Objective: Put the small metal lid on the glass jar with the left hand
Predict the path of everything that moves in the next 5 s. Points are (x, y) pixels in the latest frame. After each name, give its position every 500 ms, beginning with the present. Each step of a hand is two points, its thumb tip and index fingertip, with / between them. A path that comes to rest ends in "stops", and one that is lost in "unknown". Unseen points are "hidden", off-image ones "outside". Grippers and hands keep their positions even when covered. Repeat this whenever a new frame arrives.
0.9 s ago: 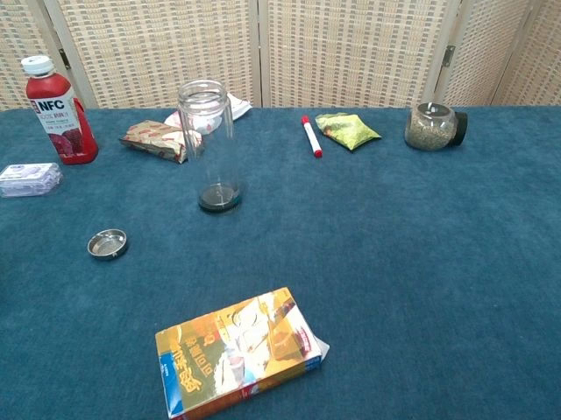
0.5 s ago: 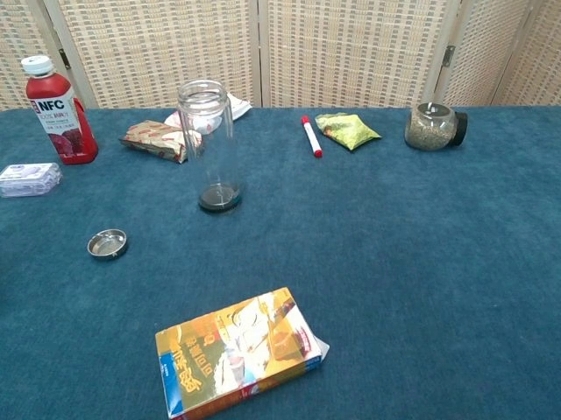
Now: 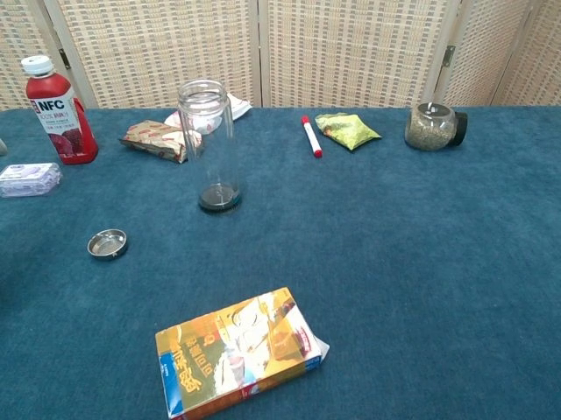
small metal lid: (108, 244) (108, 244) (108, 244) (108, 244) (108, 244) (108, 244) (108, 220) (114, 155) (145, 69) (197, 60) (195, 76)
left robot hand: (0, 190)/(5, 154) (53, 218)/(69, 194) (86, 233)/(96, 217) (101, 244)/(109, 230) (105, 244)/(107, 236) (106, 240)/(104, 237) (105, 212)/(103, 210) (109, 140)/(108, 139) (142, 49)/(142, 48) (195, 40)/(194, 39) (195, 58)/(193, 57)

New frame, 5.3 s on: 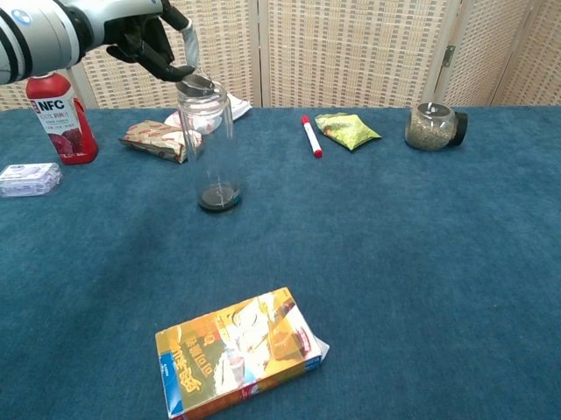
small metal lid: (195, 86) (197, 86) (198, 87) (201, 93) (202, 97) stops
left robot hand: (195, 69)/(193, 67) (193, 72)/(191, 70) (196, 72)/(194, 70) (195, 76)/(204, 66) (186, 84)/(202, 74) (181, 92)/(197, 84) (179, 98)/(195, 89) (178, 104)/(195, 95) (176, 108)/(193, 99) (175, 98)/(194, 87) (175, 84)/(195, 70)

